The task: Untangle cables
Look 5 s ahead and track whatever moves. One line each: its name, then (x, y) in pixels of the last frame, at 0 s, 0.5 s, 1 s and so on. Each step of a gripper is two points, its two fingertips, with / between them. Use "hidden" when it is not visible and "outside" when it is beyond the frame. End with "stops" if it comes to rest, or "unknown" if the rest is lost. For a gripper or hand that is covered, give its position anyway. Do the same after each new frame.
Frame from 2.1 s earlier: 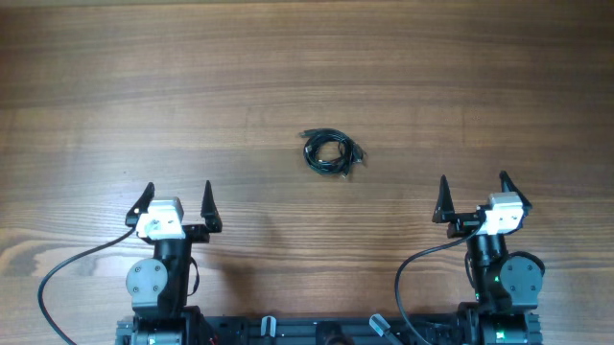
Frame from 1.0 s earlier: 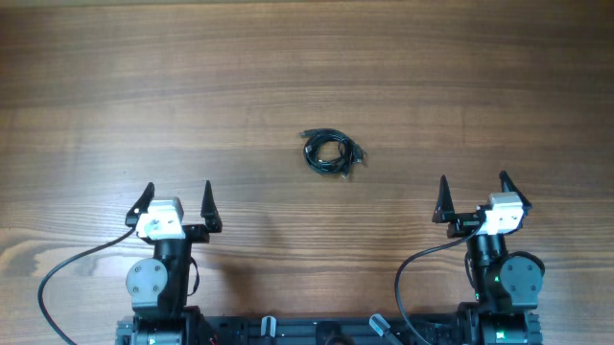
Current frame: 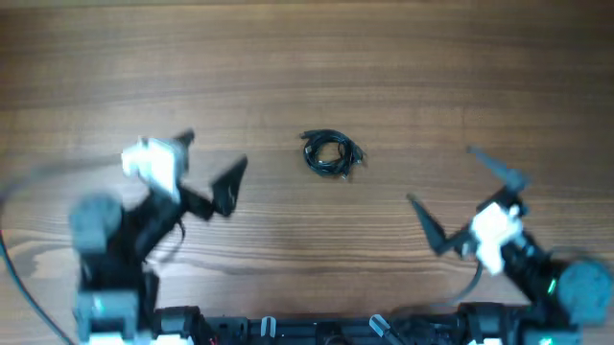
thin black cable: (331, 151) (331, 151) (331, 151) (331, 152) (331, 154) (351, 131) (359, 127) (364, 86) (361, 93) (310, 113) (296, 117)
thin black cable: (331, 152) (331, 152) (331, 152) (331, 153) (332, 155) (351, 133) (359, 130) (364, 88) (361, 95) (311, 117) (298, 123)
thicker black cable: (332, 151) (332, 151) (332, 151) (333, 152) (334, 154) (352, 128) (362, 127) (364, 86) (361, 94) (312, 123) (305, 134)
robot's left gripper: (194, 134)/(244, 160) (234, 144)/(275, 136) (280, 159)/(312, 143) (303, 164)/(312, 159) (308, 166)/(315, 162) (342, 121)/(342, 121) (359, 112)/(359, 112) (275, 130)/(279, 127) (286, 104)/(295, 90) (297, 104)/(302, 98) (301, 66)/(301, 66)
robot's right gripper: (410, 192)/(465, 145) (388, 130)/(414, 114) (373, 114)/(402, 114) (360, 117)/(389, 116) (360, 118)/(389, 116) (375, 113)/(409, 124) (377, 136)/(378, 137) (392, 90)/(393, 91) (387, 97)/(388, 97) (343, 104)/(343, 104) (399, 120)/(402, 122)

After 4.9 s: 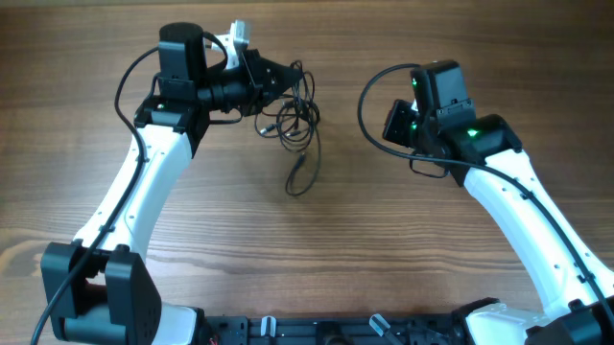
thin black cable: (293, 117) (312, 117) (311, 115) (295, 117) (226, 153) (226, 153) (226, 153) (228, 155) (228, 155) (244, 142) (272, 115)
thin black cable: (295, 123) (313, 123) (313, 120) (300, 123) (230, 157) (230, 157) (230, 157) (230, 159) (230, 159) (249, 149) (284, 127)
thicker black cable: (300, 134) (324, 134) (332, 120) (353, 113) (249, 151) (249, 151) (249, 151) (249, 153) (249, 154) (263, 144) (320, 112)
robot's left gripper: (300, 77)/(300, 77) (311, 66)/(311, 66) (314, 67)/(314, 67) (251, 107)/(251, 107) (232, 96)/(232, 96) (224, 120)/(243, 90) (209, 144)/(223, 107) (212, 157)/(238, 137) (216, 156)/(230, 148) (256, 141)/(256, 141) (283, 24)/(283, 24)
robot's right gripper: (393, 121)/(395, 122) (319, 125)/(343, 112) (336, 102)/(337, 101) (430, 71)/(431, 71) (461, 6)/(469, 8) (376, 50)/(419, 58) (366, 55)/(409, 62) (349, 73)/(392, 79) (347, 76)/(389, 82) (334, 85)/(375, 90) (310, 94)/(348, 100)

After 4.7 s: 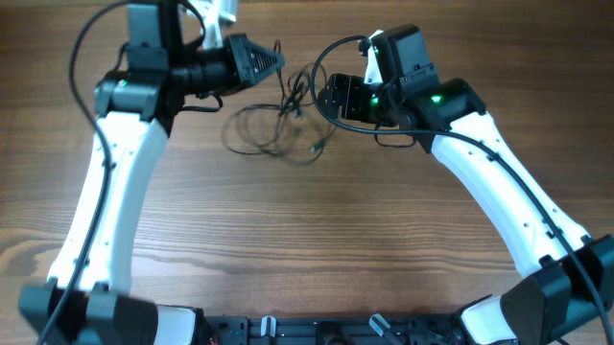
thin black cable: (276, 117) (269, 112) (262, 108) (202, 136) (151, 155) (173, 102) (186, 52) (190, 24) (185, 68) (184, 93) (185, 94)
thin black cable: (275, 127) (292, 127) (309, 127) (312, 139) (304, 159) (301, 153) (299, 144) stops
thicker black cable: (303, 113) (334, 110) (365, 108) (397, 118) (419, 140) (409, 140) (405, 142) (404, 144) (398, 145) (406, 149) (421, 153)
robot's left gripper: (282, 64)/(282, 64) (285, 23)/(285, 23) (171, 63)/(171, 63) (66, 116)/(66, 116) outside (125, 40)/(125, 40) outside outside outside (13, 80)/(47, 44) (113, 72)/(143, 40)
robot's right gripper: (321, 97)/(360, 103) (315, 101)/(321, 102) (422, 112)/(423, 112) (510, 99)/(511, 99) (533, 94)/(534, 94) (443, 63)/(480, 89) (427, 64)/(465, 90) (425, 70)/(461, 96) (401, 82)/(440, 99) (411, 92)/(454, 110) (391, 124)/(435, 133)

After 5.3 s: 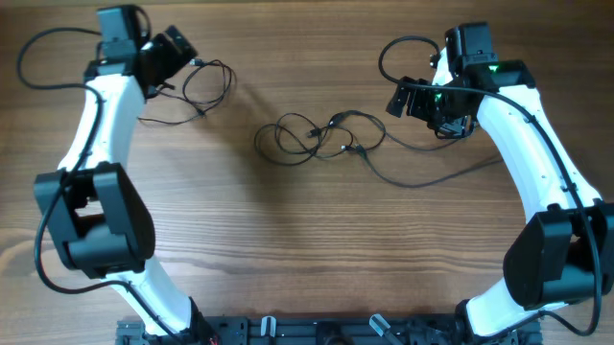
thin black cable: (185, 94) (185, 94) (187, 93) hidden (93, 36) (115, 35) (135, 31) stops
thin black cable: (299, 141) (299, 141) (299, 141) (299, 141) (299, 141) (299, 141) (299, 141) (299, 141) (299, 141) (299, 142) (308, 120)
robot's left gripper: (157, 74)/(189, 47) (104, 122)/(132, 96) (138, 103)/(138, 103) outside outside (128, 11)/outside outside (238, 58)/(265, 36) (268, 108)/(304, 108) (276, 118)/(300, 122) (287, 123)/(288, 123)
robot's right gripper: (389, 108)/(430, 124) (386, 104)/(426, 120) (386, 106)/(426, 123) (386, 106)/(426, 122) (386, 106)/(426, 122) (386, 110)/(427, 127) (385, 115)/(426, 132) (380, 110)/(419, 127) (379, 116)/(417, 133) (401, 99)/(446, 110) (402, 99)/(446, 110)

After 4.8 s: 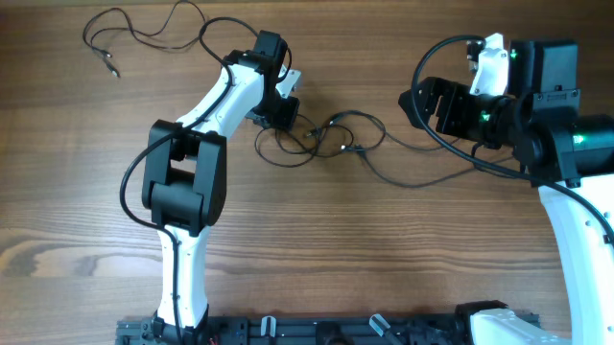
thin black cable: (299, 142) (321, 88) (332, 61) (314, 38) (160, 37) (183, 56) (210, 71) (178, 79) (161, 84) (160, 76) (123, 79)
thicker black cable: (425, 153) (425, 152) (413, 133) (404, 135) (397, 145) stops
robot's left gripper: (281, 123)/(293, 126) (304, 59)/(304, 60) outside outside outside outside outside (35, 47)/(38, 42) (93, 82)/(108, 65) outside (19, 30)/(19, 30)
robot's right gripper: (402, 99)/(446, 110) (402, 99)/(446, 110) (390, 99)/(431, 113) (365, 97)/(399, 113) (372, 114)/(408, 132) stops

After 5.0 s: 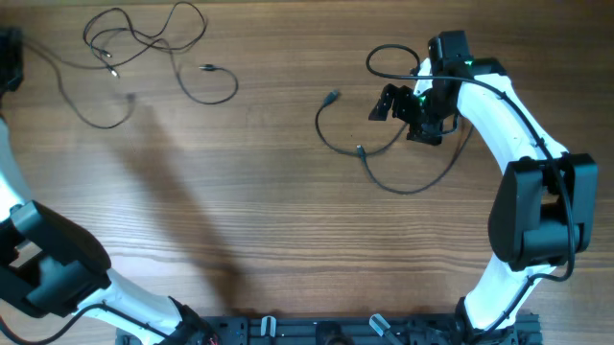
thin black cable: (123, 79) (94, 101) (110, 101) (101, 106) (96, 109) (96, 109) (101, 107) (71, 121) (73, 116) (83, 109) (88, 108)
robot's left gripper: (19, 30)/(19, 30) outside (32, 89)/(32, 89) (38, 106)/(39, 62) (100, 73)/(135, 51) (100, 73)/(118, 65) (115, 53)/(115, 53) (15, 81)/(15, 81) outside (21, 125)/(48, 88) (38, 147)/(51, 114)

